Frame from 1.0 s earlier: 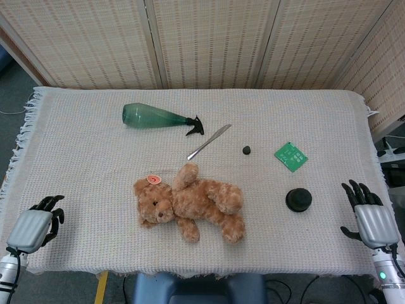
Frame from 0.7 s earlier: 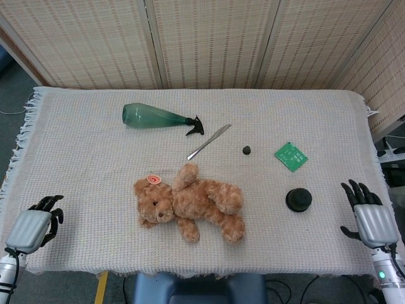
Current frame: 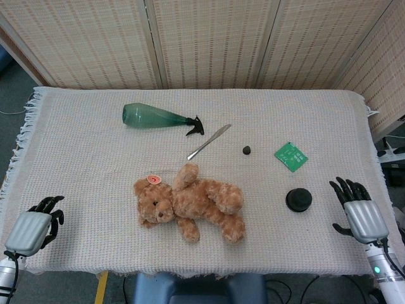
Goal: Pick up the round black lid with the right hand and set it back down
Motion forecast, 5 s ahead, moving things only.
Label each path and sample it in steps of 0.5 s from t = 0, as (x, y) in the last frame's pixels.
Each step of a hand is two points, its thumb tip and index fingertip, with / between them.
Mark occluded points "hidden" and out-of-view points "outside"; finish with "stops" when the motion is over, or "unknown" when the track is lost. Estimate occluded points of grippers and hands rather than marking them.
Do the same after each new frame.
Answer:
round black lid: (299, 199) (299, 199) (299, 199) (299, 199) (299, 199) (304, 200) (297, 187) (308, 184) (324, 193) (303, 190) (301, 198)
round black base with dice: (298, 199) (298, 199) (298, 199) (298, 199) (298, 199) (304, 200) (296, 187) (307, 184) (323, 193) (302, 189) (300, 198)
right robot hand: (333, 225)/(330, 182) (308, 221)/(301, 180) (292, 215)/(286, 177) (291, 215)/(284, 178) (291, 214)/(285, 181) (296, 212)/(294, 191) (288, 200)/(287, 177) (297, 196)/(298, 172) (315, 205)/(315, 182) (293, 203)/(294, 179) (292, 210)/(291, 188)

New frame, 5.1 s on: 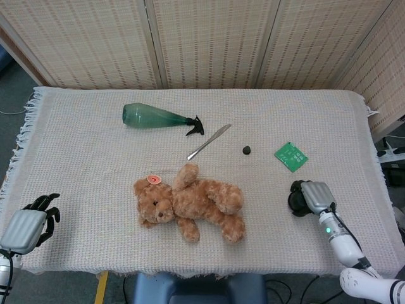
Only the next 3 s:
round black lid: (301, 201) (298, 201) (297, 199) (297, 199) (298, 199) (302, 199) (319, 210)
round black base with dice: (301, 200) (297, 200) (296, 199) (296, 199) (295, 199) stops
right robot hand: (292, 212)/(291, 191) (290, 213)/(287, 189) (293, 213)/(288, 178) (298, 213)/(291, 174) (297, 212)/(293, 188) (300, 211)/(298, 187) (319, 222)/(316, 198)

